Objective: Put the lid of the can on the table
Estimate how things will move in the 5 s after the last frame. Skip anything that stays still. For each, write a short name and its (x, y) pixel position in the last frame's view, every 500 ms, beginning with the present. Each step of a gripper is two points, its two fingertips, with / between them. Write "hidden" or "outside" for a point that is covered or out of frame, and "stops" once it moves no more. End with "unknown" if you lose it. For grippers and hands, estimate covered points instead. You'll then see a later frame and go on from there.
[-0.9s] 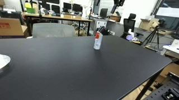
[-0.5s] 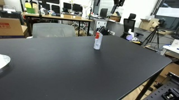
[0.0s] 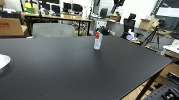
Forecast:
black can lid: (102, 30) (102, 30) (102, 30) (102, 30) (102, 30) (102, 30) (102, 30) (102, 30) (102, 28) (103, 26) (104, 26)
gripper: (111, 13)/(97, 5) (116, 15)/(104, 10) (118, 20)/(107, 18) (112, 23)/(102, 21) (107, 26)/(98, 24) (106, 26)/(97, 24) (107, 27)/(98, 24) (107, 29)/(98, 26) (105, 29)/(99, 28) (105, 27)/(100, 26) (110, 22)/(103, 21)

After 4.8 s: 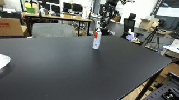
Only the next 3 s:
black can lid: (103, 24) (106, 29) (108, 34) (109, 40) (109, 46) (111, 49) (111, 51)
gripper: (107, 23)/(101, 22) (112, 25)/(106, 24) (114, 32)/(107, 32) (112, 38)/(106, 39) (113, 44)/(107, 46) (115, 46)/(108, 48) (115, 41)/(106, 43)

